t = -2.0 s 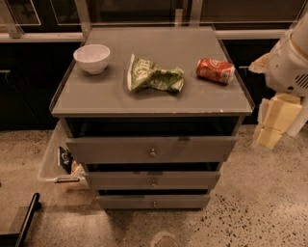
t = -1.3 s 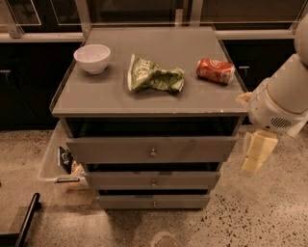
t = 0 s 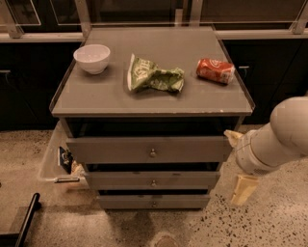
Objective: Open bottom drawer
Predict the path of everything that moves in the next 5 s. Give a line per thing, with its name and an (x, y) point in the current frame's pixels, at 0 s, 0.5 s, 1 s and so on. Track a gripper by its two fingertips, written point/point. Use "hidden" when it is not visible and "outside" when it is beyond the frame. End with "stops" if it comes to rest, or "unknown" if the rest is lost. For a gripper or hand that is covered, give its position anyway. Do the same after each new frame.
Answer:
robot gripper with tan fingers: (224, 132)/(235, 205) (218, 145)/(227, 212) (212, 157)/(220, 219) (206, 163)/(213, 222) (200, 169)/(206, 226) (192, 177)/(200, 232) (189, 183)/(197, 236) (187, 186)/(195, 237) (187, 189)/(192, 238) (185, 192)/(189, 239) (184, 192)/(187, 238)

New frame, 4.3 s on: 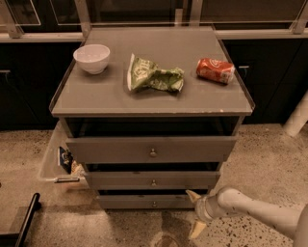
robot gripper with tan fingers: (186, 191)/(190, 238) (184, 193)/(187, 239) (184, 191)/(187, 236) (185, 190)/(187, 233) (185, 190)/(186, 232) (185, 190)/(186, 230) (185, 190)/(187, 229) (186, 190)/(186, 228) (186, 191)/(186, 226) (185, 191)/(184, 222) (185, 194)/(183, 220)

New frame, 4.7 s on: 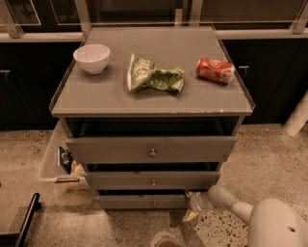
grey drawer with small knob: (154, 200) (154, 202) (154, 204) (154, 206) (154, 206) (154, 206) (154, 208) stops
robot gripper with tan fingers: (185, 192)/(183, 221) (184, 195)/(183, 219) (183, 199)/(182, 217) (183, 202)/(182, 216) (183, 202)/(183, 216) (184, 204)/(183, 217) (186, 206)/(185, 220) (186, 208)/(186, 222) (186, 208)/(185, 222) (186, 208)/(185, 222) (187, 205)/(188, 230)

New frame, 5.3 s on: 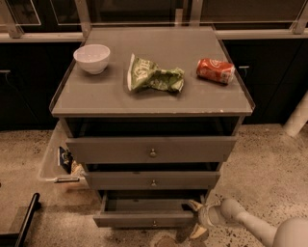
grey drawer with small knob: (154, 209) (154, 212) (154, 214) stops
robot gripper with tan fingers: (189, 201)/(191, 238) (189, 212)/(190, 232) (190, 217)/(190, 232) (191, 220)/(190, 234) (191, 220)/(190, 234) (191, 214)/(192, 240) (191, 209)/(194, 245) (193, 218)/(194, 237) (195, 222)/(195, 236) stops

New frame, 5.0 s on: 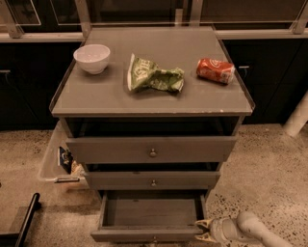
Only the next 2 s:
robot gripper with tan fingers: (195, 223)/(195, 237) (196, 216)/(202, 244) (201, 212)/(209, 245) (206, 209)/(214, 245) (212, 206)/(220, 245)

